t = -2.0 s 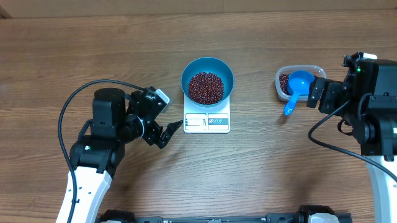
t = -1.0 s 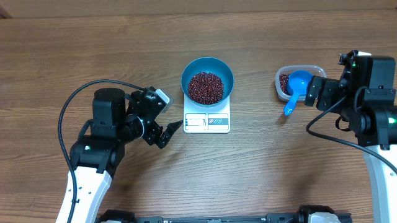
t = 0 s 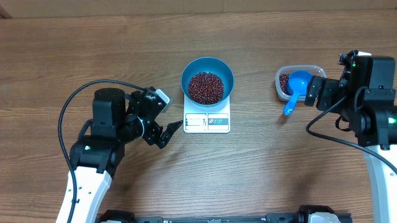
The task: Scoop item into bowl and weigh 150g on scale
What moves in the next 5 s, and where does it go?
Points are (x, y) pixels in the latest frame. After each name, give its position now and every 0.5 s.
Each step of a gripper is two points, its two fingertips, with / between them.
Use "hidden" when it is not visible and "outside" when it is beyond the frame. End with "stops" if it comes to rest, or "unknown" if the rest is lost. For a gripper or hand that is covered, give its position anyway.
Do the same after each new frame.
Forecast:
robot's left gripper: (158, 99)/(181, 123) (161, 103)/(182, 124) (164, 108)/(184, 125) (165, 113)/(185, 129) (161, 111)/(182, 126) (170, 115)/(193, 130) (174, 120)/(199, 130) (177, 122)/(203, 134) (175, 122)/(202, 131) (180, 108)/(208, 116) (178, 103)/(206, 110)

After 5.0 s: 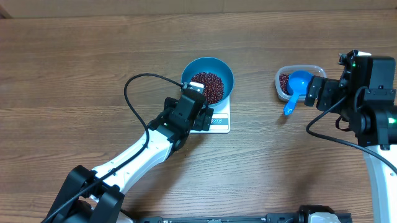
robot's left gripper: (178, 103)/(206, 110) (178, 103)/(206, 111) (180, 103)/(208, 111) (179, 116)/(207, 125) (179, 126)/(206, 134) (178, 128)/(205, 137) (166, 132)/(195, 142) (147, 129)/(177, 134) (106, 123)/(138, 118) (88, 124)/(121, 116) (91, 135)/(122, 125)

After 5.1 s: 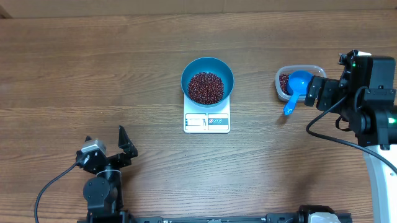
robot's right gripper: (311, 87)/(349, 93) (311, 87)/(349, 93) (311, 87)/(349, 93) (311, 87)/(349, 93) (311, 87)/(349, 93) (310, 87)/(349, 93) (293, 85)/(331, 78) (274, 117)/(307, 104) (275, 117)/(307, 105) (274, 117)/(305, 106) (273, 119)/(303, 108)

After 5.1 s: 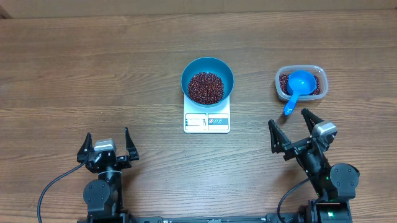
robot's right gripper: (272, 120)/(303, 109) (271, 124)/(301, 115) (272, 132)/(301, 123) (271, 133)/(300, 124) (268, 136)/(300, 122) (279, 126)/(316, 115) (291, 123)/(322, 124) stops

